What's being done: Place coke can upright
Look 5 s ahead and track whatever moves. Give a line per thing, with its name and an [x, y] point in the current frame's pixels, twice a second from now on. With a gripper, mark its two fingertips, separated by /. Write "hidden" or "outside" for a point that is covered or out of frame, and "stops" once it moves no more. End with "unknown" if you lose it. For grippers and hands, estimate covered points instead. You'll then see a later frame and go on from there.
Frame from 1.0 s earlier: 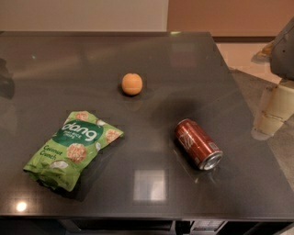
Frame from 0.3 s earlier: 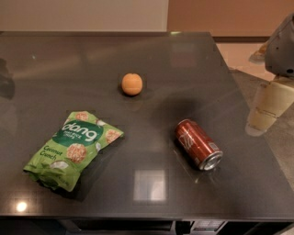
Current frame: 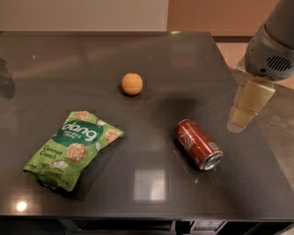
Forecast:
red coke can: [198, 144] [198, 144] [198, 144] [198, 144] [198, 144] [198, 144] [198, 144] [198, 144] [199, 145] [197, 137] [198, 129]
robot gripper: [233, 130]/[239, 67] [208, 128]/[230, 75] [192, 129]/[227, 84] [182, 132]/[228, 94] [171, 134]/[229, 104] [168, 139]/[225, 110] [163, 144]/[221, 116] [174, 144]/[208, 128] [179, 145]/[202, 132] [177, 138]/[199, 124] [177, 129]/[198, 116]

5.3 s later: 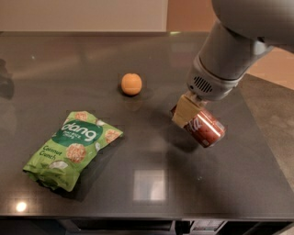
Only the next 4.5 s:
red coke can: [198, 124] [199, 119] [199, 117] [199, 117] [198, 118] [197, 120] [199, 122] [203, 124] [205, 126] [206, 127]
robot gripper: [178, 124]/[197, 111] [180, 121]/[197, 104] [182, 119]/[196, 100] [184, 118]/[195, 98] [184, 120]/[195, 99] [185, 121]/[195, 100] [187, 123]/[198, 101] [191, 125]/[203, 104] [193, 127]/[207, 106] [195, 128]/[209, 107]

